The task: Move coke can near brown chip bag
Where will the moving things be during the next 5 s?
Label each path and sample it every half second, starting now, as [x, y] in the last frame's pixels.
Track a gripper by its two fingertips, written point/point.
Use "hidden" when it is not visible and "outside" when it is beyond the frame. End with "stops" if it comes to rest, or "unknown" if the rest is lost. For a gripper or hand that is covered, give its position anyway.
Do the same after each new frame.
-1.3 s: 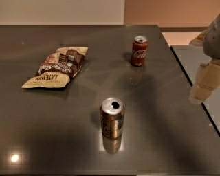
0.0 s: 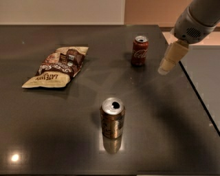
red coke can: [139, 51] [139, 51] [139, 51] [139, 51] [139, 51] [138, 50] [134, 47] [121, 47] [110, 49] [99, 52] [93, 54]
robot gripper: [162, 73]/[172, 32] [152, 61]/[159, 35] [144, 56]/[150, 37] [139, 54]/[142, 38] [135, 55]/[137, 40] [134, 52]/[136, 43] [130, 49]/[131, 42] [118, 49]/[120, 41] [107, 52]/[109, 44] [96, 55]/[98, 47] [90, 58]/[92, 49]

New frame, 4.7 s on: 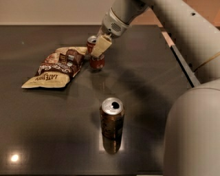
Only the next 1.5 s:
red coke can: [96, 53] [92, 55] [90, 57] [90, 59]
robot gripper: [93, 56]/[95, 48] [89, 58]/[91, 50] [87, 62]/[89, 50] [86, 65]/[88, 48]

